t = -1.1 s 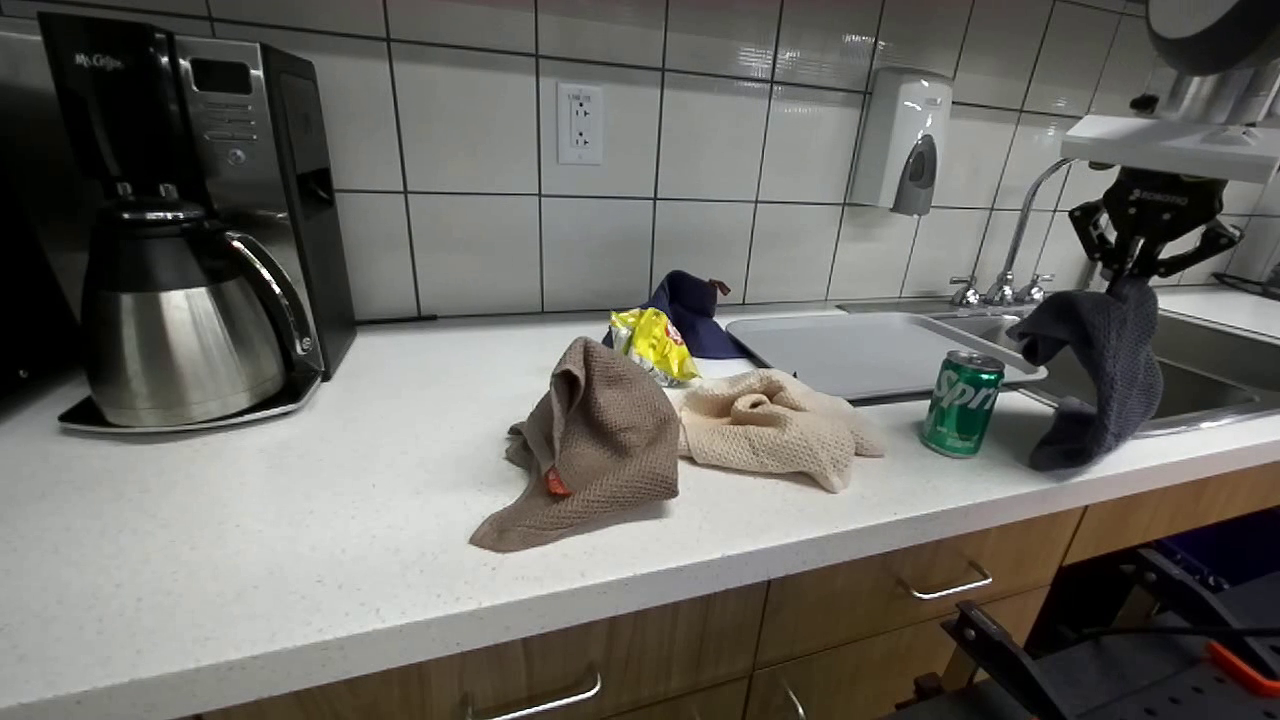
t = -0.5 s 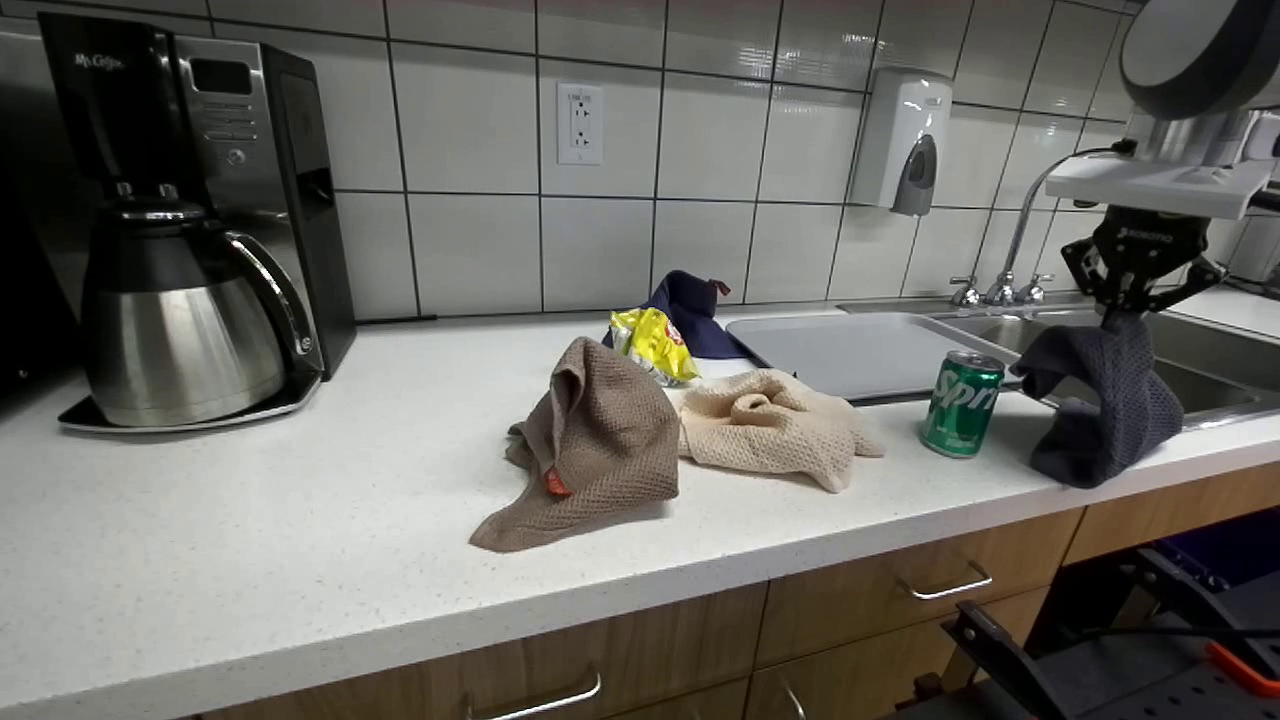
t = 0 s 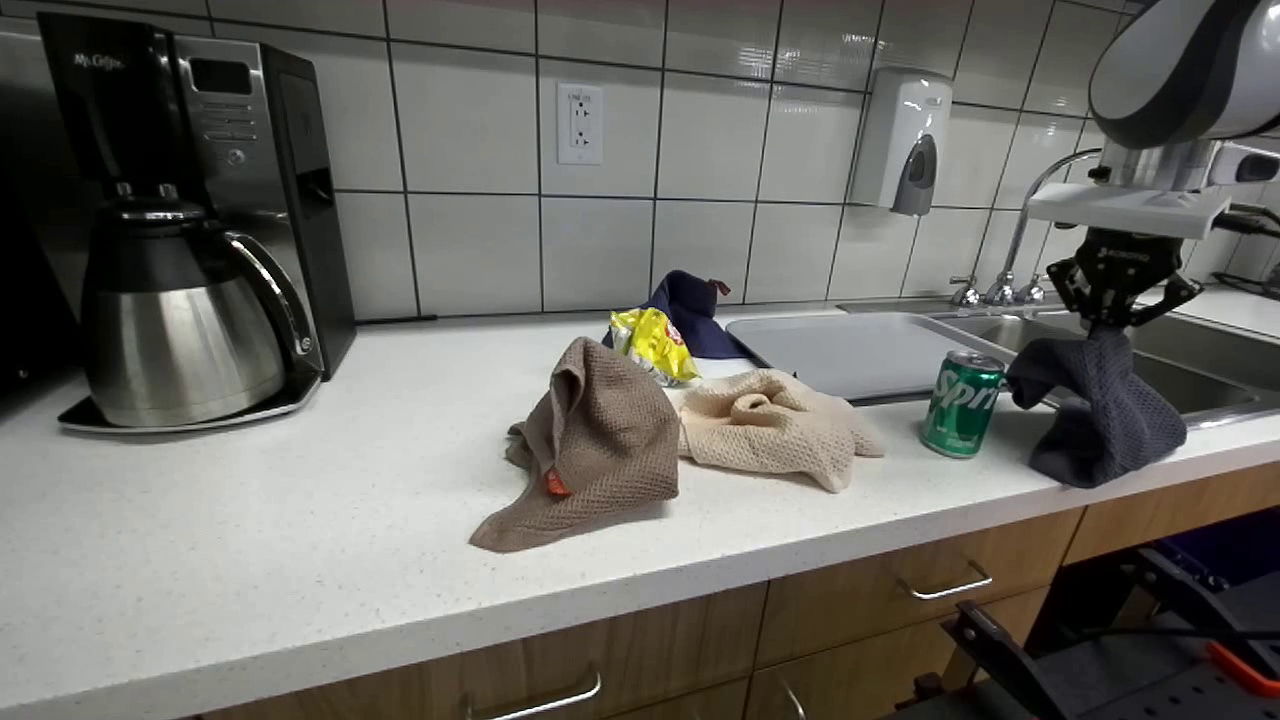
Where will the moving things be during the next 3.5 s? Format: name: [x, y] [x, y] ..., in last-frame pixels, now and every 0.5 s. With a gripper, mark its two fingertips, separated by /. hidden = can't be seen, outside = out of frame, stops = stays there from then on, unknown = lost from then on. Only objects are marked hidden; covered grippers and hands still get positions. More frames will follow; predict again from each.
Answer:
gripper: [1098, 353]/[1095, 352] [1068, 366]/[1065, 366] [1058, 371]/[1024, 362] [1076, 362]/[1001, 343] [1062, 340]/[985, 321] [1036, 306]/[959, 289] [1005, 286]/[927, 268] [983, 277]/[901, 261]

